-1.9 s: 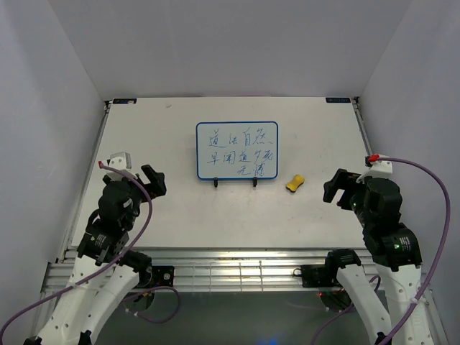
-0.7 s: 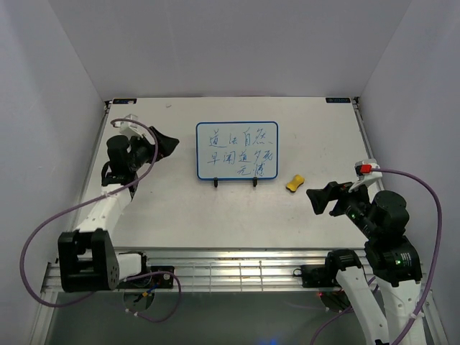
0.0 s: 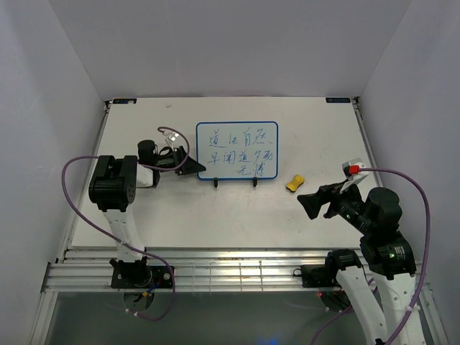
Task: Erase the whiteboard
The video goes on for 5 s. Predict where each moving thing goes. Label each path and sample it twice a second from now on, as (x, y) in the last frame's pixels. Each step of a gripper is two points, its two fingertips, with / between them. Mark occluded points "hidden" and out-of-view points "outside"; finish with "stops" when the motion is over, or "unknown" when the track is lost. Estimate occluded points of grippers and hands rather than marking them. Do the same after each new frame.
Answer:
blue-framed whiteboard: (237, 150) (237, 150) (237, 150) (237, 150) (238, 150) (234, 137) (226, 108) (213, 114) (209, 138) (209, 157) (209, 160)
robot's left gripper: (200, 168)/(205, 168) (205, 170)/(207, 171) (208, 169)/(210, 170) (209, 171)/(210, 171) (211, 173)/(211, 173) (210, 161)/(210, 161) (207, 146)/(207, 146) (190, 154)/(190, 154) (184, 184)/(184, 184) (186, 193)/(186, 194) (187, 197)/(188, 197)
robot's right gripper: (299, 195)/(319, 186) (296, 196)/(316, 186) (295, 195)/(314, 185) (295, 195)/(314, 185) (295, 195)/(314, 185) (295, 195)/(315, 185) (301, 186)/(321, 190) (296, 177)/(316, 186) (294, 177)/(315, 187) (291, 179)/(307, 187) (292, 179)/(303, 184)

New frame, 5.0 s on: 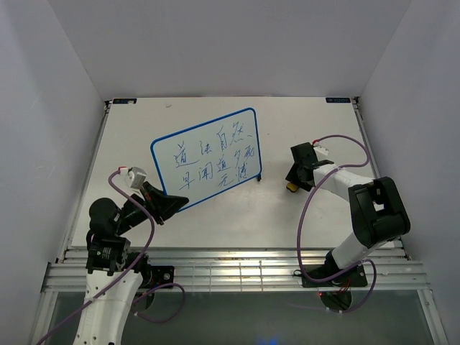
blue-framed whiteboard: (208, 160) (210, 161) (211, 162) (225, 185) (232, 196) (234, 196) (233, 195) (233, 195) (233, 196) (232, 199) (231, 200)
yellow bone-shaped eraser: (295, 184) (295, 185) (298, 175) (255, 187) (219, 184) (211, 186) (211, 185) (221, 181) (220, 179) (205, 180) (208, 178)
robot's left gripper: (187, 197)/(188, 197) (187, 197)/(188, 198) (189, 194)/(190, 194) (202, 208)/(202, 208) (208, 216)/(208, 216) (208, 215)/(209, 215) (208, 215)/(209, 215) (208, 215)/(209, 215) (208, 216)/(209, 216) stops
robot's right gripper: (292, 179)/(302, 185) (294, 181)/(302, 185) (300, 175)/(308, 177) (254, 186)/(260, 183) (211, 181)/(217, 176) (208, 186)/(214, 182) (208, 185)/(215, 180) (216, 181)/(222, 177) (208, 179)/(215, 175) (207, 176)/(213, 173) (217, 171)/(224, 169)

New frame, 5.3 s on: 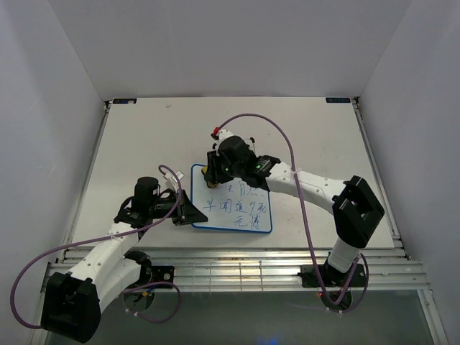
blue-framed whiteboard: (231, 200) (231, 200) (229, 196) (230, 194) (231, 192) (233, 192) (232, 194) (232, 193) (232, 186) (232, 182) (232, 180)
yellow bone-shaped eraser: (209, 178) (247, 188) (233, 188) (230, 187) (221, 179) (213, 171) (233, 175) (242, 178) (219, 171) (232, 175) (249, 178)
robot's left gripper: (207, 219)/(208, 219) (207, 218)/(208, 218) (207, 215)/(208, 215) (207, 215)/(207, 215) (207, 214)/(208, 213) (208, 213)/(208, 212) (208, 215)/(208, 215) (208, 214)/(208, 214) (208, 209)/(208, 209) (208, 211)/(208, 211) (209, 203)/(209, 203)
robot's right gripper: (205, 177)/(212, 175) (242, 188)/(248, 187) (232, 188)/(238, 187) (218, 186)/(224, 184) (245, 181)/(251, 181) (207, 169)/(213, 167) (253, 179)/(259, 179) (238, 177)/(244, 176) (221, 168)/(228, 167) (256, 174)/(262, 174) (246, 173)/(252, 172)

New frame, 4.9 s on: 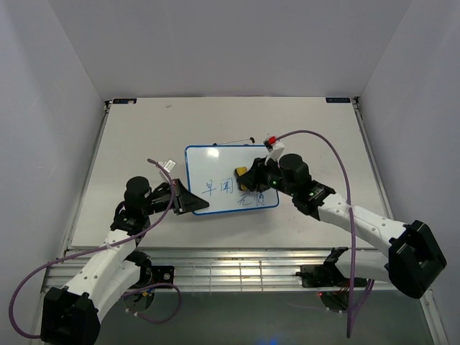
blue-framed whiteboard: (231, 179) (233, 183) (238, 186) (241, 188) (241, 191) (244, 192) (242, 190) (240, 193) (238, 193) (243, 192) (248, 191)
yellow bone-shaped eraser: (243, 179) (267, 173) (252, 169) (258, 171) (275, 175) (251, 190) (275, 189) (265, 197) (236, 195) (266, 192) (244, 194)
robot's left gripper: (209, 204)/(209, 204) (210, 206)/(210, 206) (214, 210)/(214, 209) (215, 211)/(215, 211) (215, 214)/(215, 213) (219, 215)/(219, 214) (220, 212)/(220, 212) (218, 215)/(218, 215) (218, 214)/(218, 213) (219, 214)/(220, 214) (227, 216)/(227, 216)
robot's right gripper: (239, 177)/(245, 176) (265, 172)/(272, 172) (249, 169)/(255, 167) (256, 170)/(262, 168) (273, 175)/(280, 174) (241, 191)/(246, 188) (276, 189)/(283, 189) (260, 200)/(266, 199) (227, 196)/(234, 194) (266, 189)/(273, 189) (237, 195)/(245, 193)

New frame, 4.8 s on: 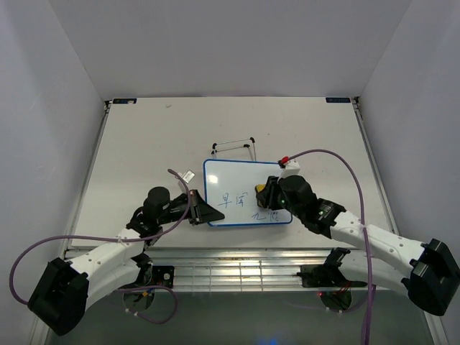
blue-framed whiteboard: (247, 193) (250, 189) (253, 188) (254, 188) (254, 190) (255, 190) (255, 191) (255, 193) (254, 196) stops
yellow bone-shaped eraser: (262, 196) (226, 193) (226, 192) (226, 192) (225, 193) (226, 193) (233, 193) (260, 189) (241, 196) (259, 189) (249, 194)
robot's right gripper: (257, 195)/(264, 194) (221, 192)/(228, 190) (219, 192)/(232, 188) (222, 190)/(234, 186) (221, 193)/(232, 189) (221, 192)/(232, 188) (224, 192)/(233, 188) (266, 186)/(274, 185) (236, 193)/(244, 190) (255, 185)/(263, 184) (245, 191)/(253, 190)

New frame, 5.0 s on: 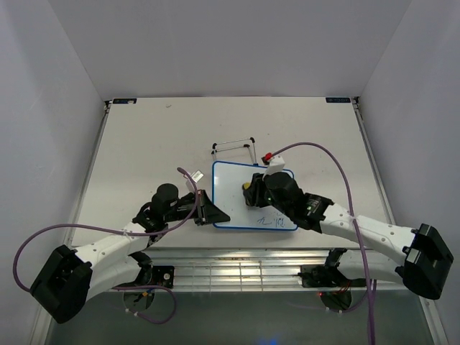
blue-framed whiteboard: (254, 197) (253, 194) (252, 190) (254, 189) (253, 192) (252, 191) (252, 191) (248, 192) (239, 187) stops
yellow bone-shaped eraser: (249, 194) (246, 200) (245, 203) (226, 191) (240, 191) (233, 190) (233, 187) (245, 195) (257, 201) (273, 202) (257, 205)
robot's left gripper: (230, 218)/(230, 218) (230, 216)/(231, 216) (229, 213)/(230, 213) (231, 212)/(231, 212) (230, 213)/(230, 213) (230, 213)/(231, 213) (230, 214)/(230, 214) (227, 215)/(228, 215) (224, 211)/(224, 211) (222, 210)/(223, 210) (226, 211)/(227, 211)
robot's right gripper: (245, 191)/(252, 190) (215, 192)/(222, 189) (247, 203)/(255, 201) (216, 187)/(224, 184) (252, 188)/(259, 187) (218, 189)/(226, 187) (231, 182)/(238, 180) (250, 203)/(256, 202) (247, 198)/(253, 196) (270, 201)/(276, 200) (249, 204)/(255, 201)

